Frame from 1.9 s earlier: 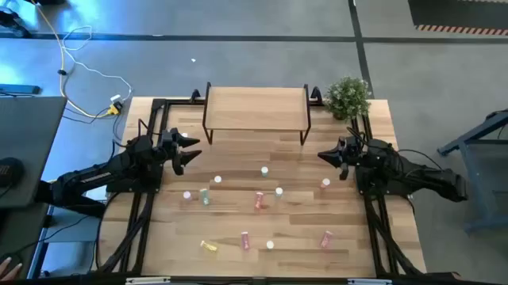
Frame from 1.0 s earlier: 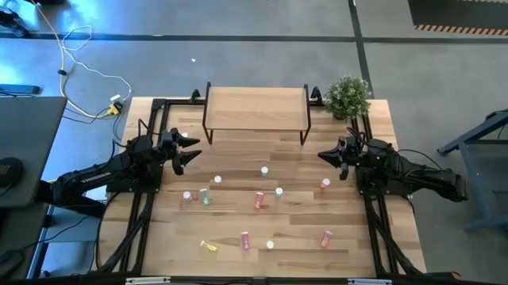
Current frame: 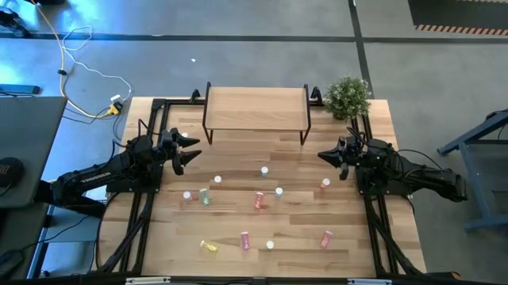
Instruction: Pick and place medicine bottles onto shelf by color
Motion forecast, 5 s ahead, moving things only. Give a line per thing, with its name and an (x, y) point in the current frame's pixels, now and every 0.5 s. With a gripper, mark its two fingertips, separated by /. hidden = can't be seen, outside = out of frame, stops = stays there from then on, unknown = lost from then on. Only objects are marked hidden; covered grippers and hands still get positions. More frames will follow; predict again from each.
robot's left gripper: (201, 142)/(202, 152) (201, 142)/(202, 152) (200, 141)/(202, 151) (200, 141)/(202, 148) (200, 141)/(201, 147) (198, 135)/(198, 144) (205, 137)/(206, 149) (211, 158)/(211, 170) (215, 173)/(215, 185) (217, 172)/(219, 184) (219, 174)/(221, 185)

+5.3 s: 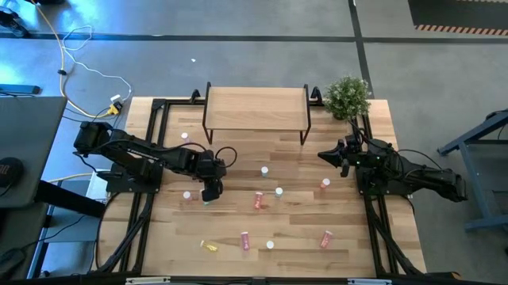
orange medicine bottle with white cap: hidden hidden hidden (227, 125) (222, 97) hidden hidden hidden hidden hidden hidden
robot's left gripper: (219, 176)/(220, 184) (219, 178)/(220, 184) (225, 169)/(226, 175) (227, 116)/(229, 122) (215, 83)/(218, 88) (213, 70)/(217, 75) (219, 87)/(223, 91) (219, 93)/(223, 97) stops

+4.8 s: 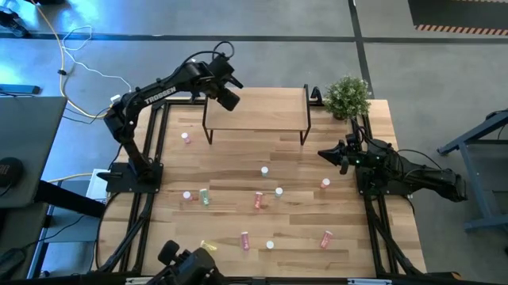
robot's left gripper: (221, 94)/(225, 97) (220, 92)/(224, 95) (219, 91)/(224, 94) (219, 91)/(224, 94) (218, 92)/(224, 96) (217, 90)/(225, 95) (212, 81)/(220, 86) (222, 88)/(229, 94) (234, 112)/(238, 120) (237, 127)/(240, 135) (236, 125)/(239, 134)
robot's right gripper: (317, 153)/(317, 153) (317, 153)/(317, 153) (317, 153)/(317, 153) (317, 153)/(317, 153) (317, 153)/(317, 153) (317, 153)/(317, 153) (319, 151)/(319, 151) (330, 135)/(330, 135) (318, 133)/(319, 127) (300, 164)/(301, 156) (286, 184)/(288, 175)

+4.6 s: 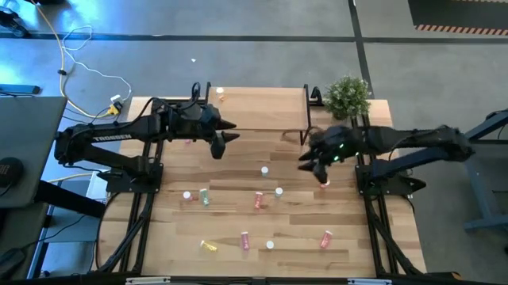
teal medicine bottle with white cap: (279, 193) (278, 194) (278, 196) (276, 200) stops
robot's right gripper: (297, 170)/(298, 162) (283, 187)/(285, 178) (278, 196)/(279, 188) (277, 196)/(279, 188) (275, 197)/(280, 191) (268, 200)/(275, 197) (277, 187)/(286, 186) (265, 164)/(271, 160) (266, 169)/(269, 159) (263, 174)/(266, 165) (263, 174)/(266, 165)

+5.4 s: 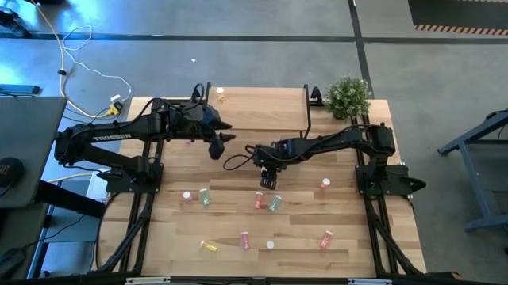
teal medicine bottle with white cap: (264, 172) (264, 172) (262, 162) (271, 127) (296, 83) hidden hidden hidden hidden (294, 101) (294, 101)
robot's left gripper: (232, 127)/(236, 136) (232, 126)/(235, 135) (227, 117)/(232, 126) (222, 109)/(227, 117) (222, 109)/(227, 117) (221, 110)/(226, 117) (220, 108)/(225, 116) (220, 108)/(225, 116) (218, 110)/(224, 118) (202, 113)/(208, 120) (171, 114)/(180, 116)
robot's right gripper: (264, 175)/(266, 167) (264, 174)/(265, 169) (260, 168)/(262, 163) (272, 125)/(274, 120) (295, 85)/(299, 80) (297, 99)/(301, 95) (295, 100)/(298, 96) (295, 102)/(298, 97) (294, 100)/(298, 94) (294, 90)/(298, 84) (294, 86)/(298, 80)

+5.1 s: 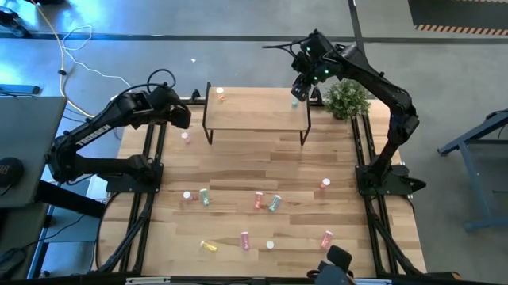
robot's left gripper: (169, 115)/(178, 117) (166, 124)/(176, 125) (170, 134)/(181, 132) (175, 135)/(185, 132) (178, 136)/(188, 134) (179, 138)/(190, 136) (180, 137)/(187, 136) (182, 138)/(187, 137) (179, 118)/(185, 118) (180, 114)/(185, 114) (184, 106)/(189, 106)

